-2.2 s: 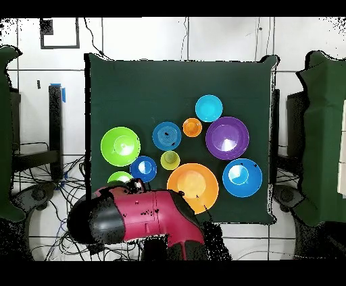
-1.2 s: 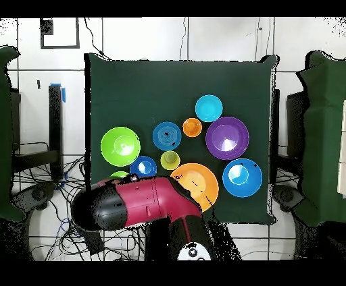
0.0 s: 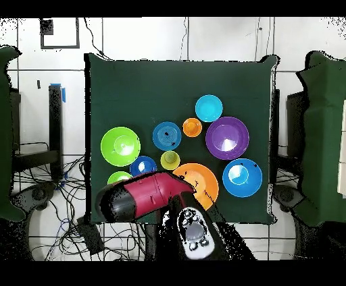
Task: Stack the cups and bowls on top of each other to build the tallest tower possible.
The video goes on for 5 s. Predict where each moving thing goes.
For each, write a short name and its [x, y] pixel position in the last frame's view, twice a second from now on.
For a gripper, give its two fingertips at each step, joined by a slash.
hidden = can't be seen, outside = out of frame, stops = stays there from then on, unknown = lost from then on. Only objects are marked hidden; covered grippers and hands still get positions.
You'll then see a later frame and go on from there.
gripper: [129, 189]/[139, 183] [133, 192]/[142, 186] [137, 196]/[145, 190] [137, 193]/[146, 187] [141, 190]/[149, 184] [146, 187]/[155, 182] [152, 176]/[161, 171] [153, 164]/[162, 160] [150, 156]/[159, 152] [149, 160]/[158, 156] [148, 163]/[158, 158]

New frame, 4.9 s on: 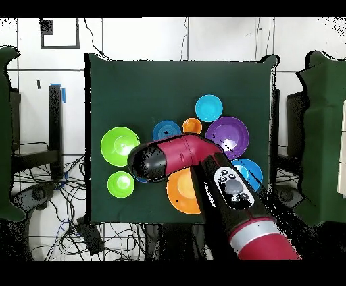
gripper: [149, 163]/[159, 158] [146, 162]/[156, 157] [147, 163]/[157, 158] [149, 164]/[159, 159] [150, 164]/[160, 160] [148, 162]/[158, 157] [150, 159]/[159, 154] [154, 158]/[163, 153] [160, 157]/[169, 152] [165, 156]/[174, 151] [170, 157]/[179, 152]

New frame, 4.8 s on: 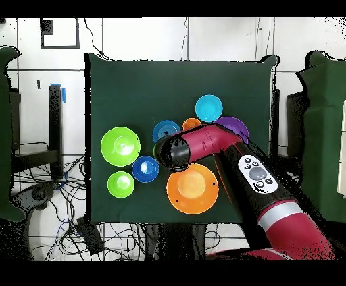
gripper: [168, 156]/[177, 151] [171, 163]/[180, 157] [170, 169]/[179, 163] [168, 171]/[177, 165] [168, 173]/[176, 168] [169, 174]/[177, 168] [169, 174]/[178, 168] [169, 173]/[177, 167] [162, 172]/[170, 166] [149, 172]/[157, 165] [148, 175]/[156, 168]

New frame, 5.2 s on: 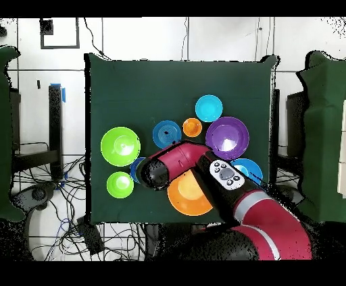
gripper: [150, 176]/[157, 169] [151, 176]/[158, 169] [149, 177]/[158, 171] [150, 180]/[159, 174] [152, 176]/[161, 170] [152, 170]/[160, 165] [151, 166]/[159, 161] [154, 163]/[159, 160] [158, 160]/[158, 160] stops

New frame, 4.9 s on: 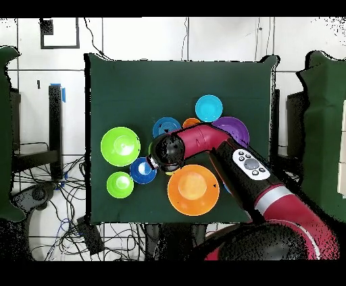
gripper: [158, 159]/[158, 159] [158, 155]/[158, 155] [157, 150]/[157, 150] [157, 150]/[157, 150] [157, 154]/[157, 154] [154, 155]/[154, 155] [147, 156]/[147, 156] [144, 150]/[144, 150] [145, 142]/[145, 142] [146, 141]/[146, 141] [147, 139]/[147, 139]

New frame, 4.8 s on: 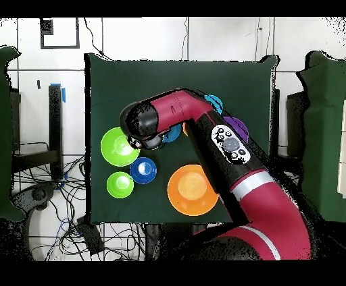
small yellow-green cup: hidden hidden hidden [162, 135] [162, 130] [159, 130] [158, 129] [158, 126] [159, 124] [161, 125] [164, 126]
gripper: [146, 140]/[146, 140] [148, 139]/[148, 139] [150, 139]/[150, 139] [154, 137]/[154, 137] [155, 130]/[155, 130] [151, 130]/[151, 130] [150, 129]/[150, 129] [150, 125]/[150, 125] [151, 123]/[151, 123] [152, 123]/[152, 123] [158, 126]/[158, 126]

